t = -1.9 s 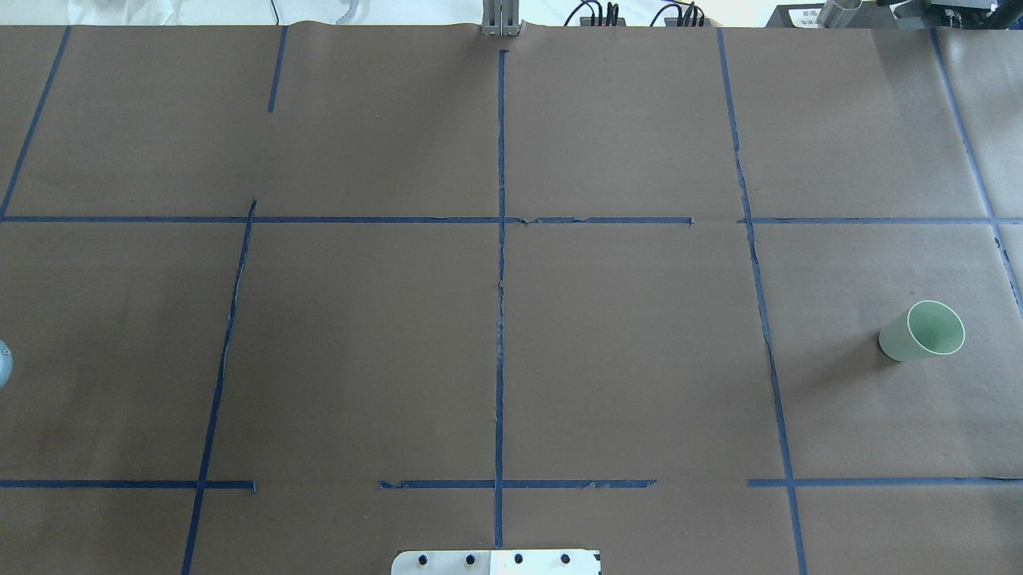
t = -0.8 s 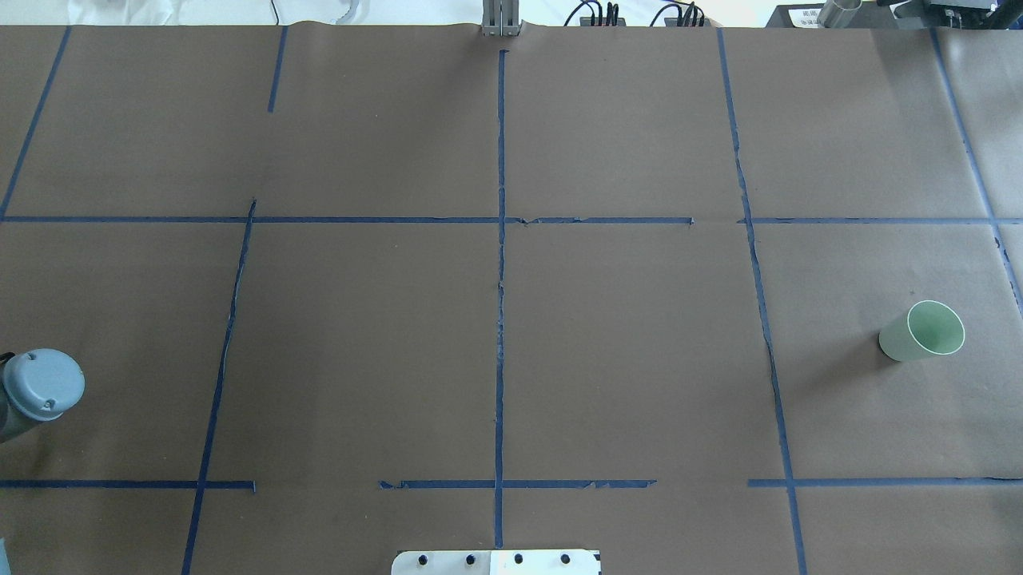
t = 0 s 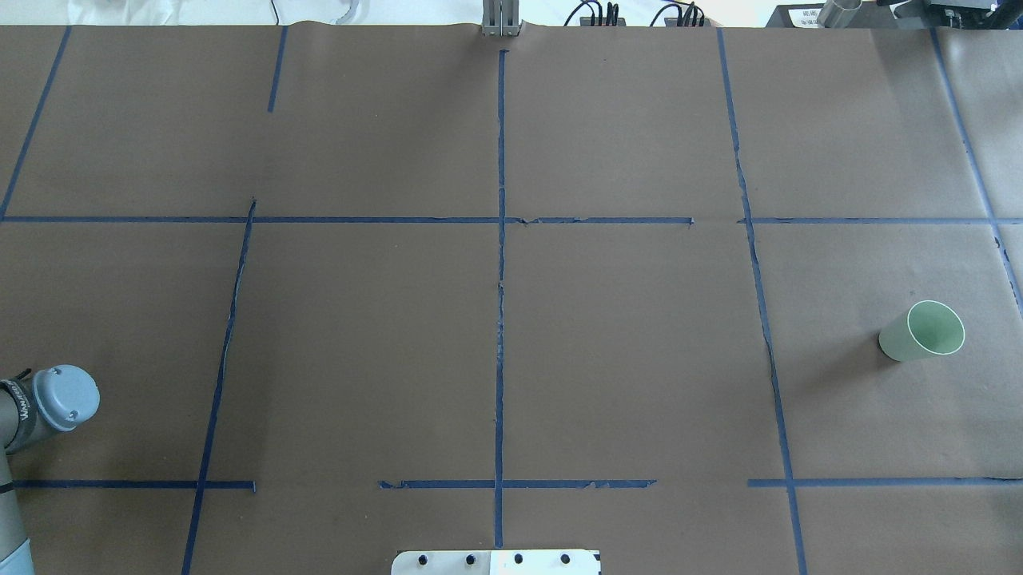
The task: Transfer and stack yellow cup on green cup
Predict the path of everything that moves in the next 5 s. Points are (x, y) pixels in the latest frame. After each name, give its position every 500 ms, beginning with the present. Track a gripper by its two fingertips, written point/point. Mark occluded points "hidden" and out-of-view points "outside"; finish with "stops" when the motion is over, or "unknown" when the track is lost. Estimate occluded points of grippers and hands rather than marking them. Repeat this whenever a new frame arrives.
yellow cup: hidden hidden hidden hidden hidden hidden hidden hidden hidden (98, 158) (228, 135)
robot's left gripper: outside outside outside outside outside outside outside outside outside (81, 171)/(129, 151) (226, 143)/(274, 138)

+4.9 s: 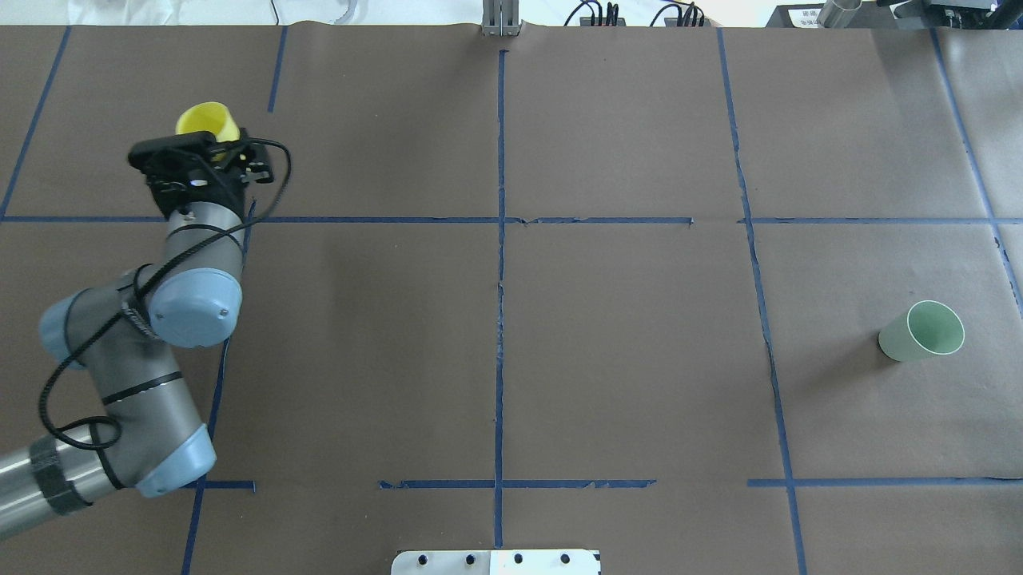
yellow cup: (209, 133) (313, 147) (467, 189) (500, 207) (502, 227) (506, 242) stops
robot's left gripper: (193, 143)/(241, 135) (358, 168)/(404, 176) (456, 185)/(494, 212) (495, 206)/(525, 243) (496, 223)/(523, 261) (501, 234)/(528, 273) stops
robot's right gripper: outside outside (903, 190)/(950, 170) (728, 184)/(783, 175) (621, 204)/(686, 200) (538, 209)/(606, 210) (507, 210)/(573, 213) (500, 222)/(565, 223) (499, 239)/(563, 238) (504, 253)/(552, 250) (514, 255)/(540, 254)

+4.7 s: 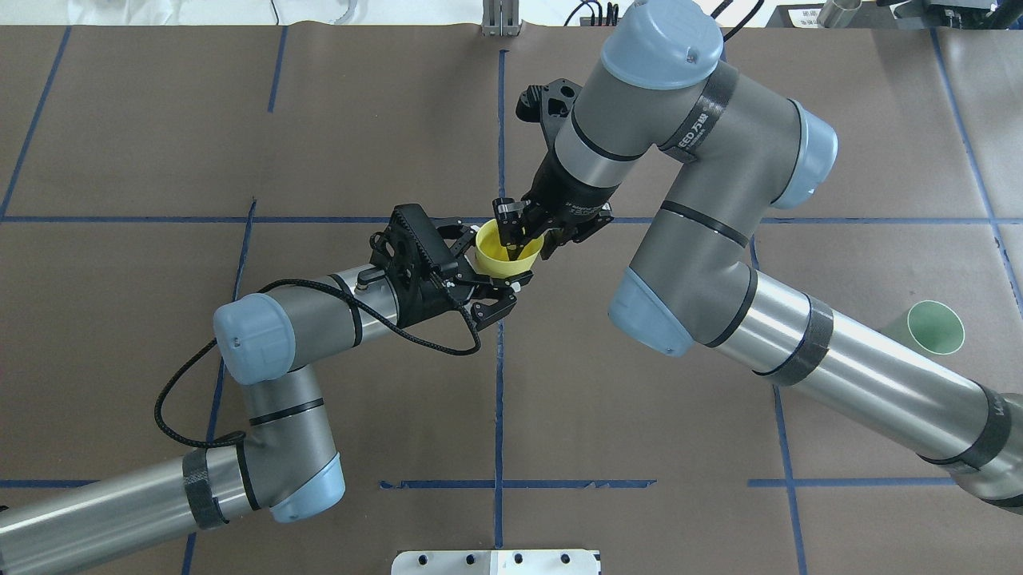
yellow cup: (507, 249) (507, 249) (512, 236) (572, 200) (704, 189) (788, 202) (920, 261) (941, 277) (949, 289) (958, 300) (959, 305)
robot's left gripper: (502, 235)/(530, 275) (497, 232)/(530, 280) (493, 229)/(530, 283) (492, 229)/(529, 282) (484, 223)/(524, 274) (478, 228)/(519, 278) (478, 238)/(518, 288) (469, 249)/(508, 298) (469, 249)/(508, 298) (470, 250)/(509, 300) (473, 262)/(514, 310)
robot's right gripper: (510, 255)/(544, 253) (525, 255)/(532, 254) (531, 245)/(534, 245) (588, 209)/(590, 209) (722, 202)/(724, 203) (863, 233)/(865, 234) (953, 278)/(955, 279) (968, 297)/(970, 298) (976, 307)/(978, 308) (983, 314)/(985, 315) (985, 318)/(987, 319)

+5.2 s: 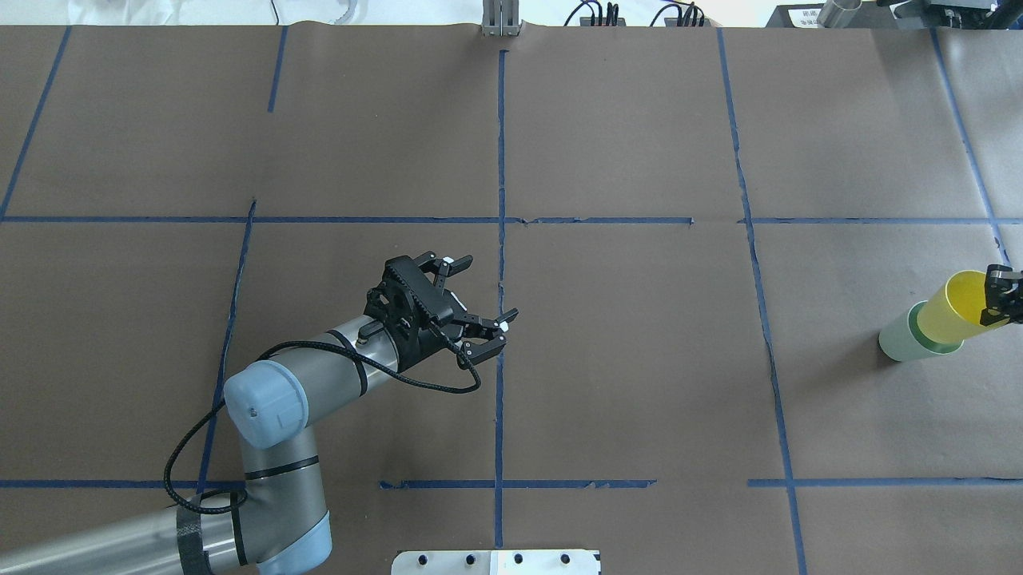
yellow cup: (959, 307) (956, 311) (947, 319) (937, 327) stops
robot's left gripper: (474, 263)/(515, 312) (475, 264)/(516, 313) (474, 263)/(515, 312) (430, 221)/(472, 265) (351, 165)/(397, 197) (249, 133)/(303, 154) (82, 96)/(145, 114) outside outside outside outside
robot's right gripper: (983, 320)/(986, 321) (980, 324)/(983, 325) (961, 316)/(1005, 333) (942, 293)/(1012, 318) (958, 272)/outside (1012, 269)/outside outside outside outside outside outside

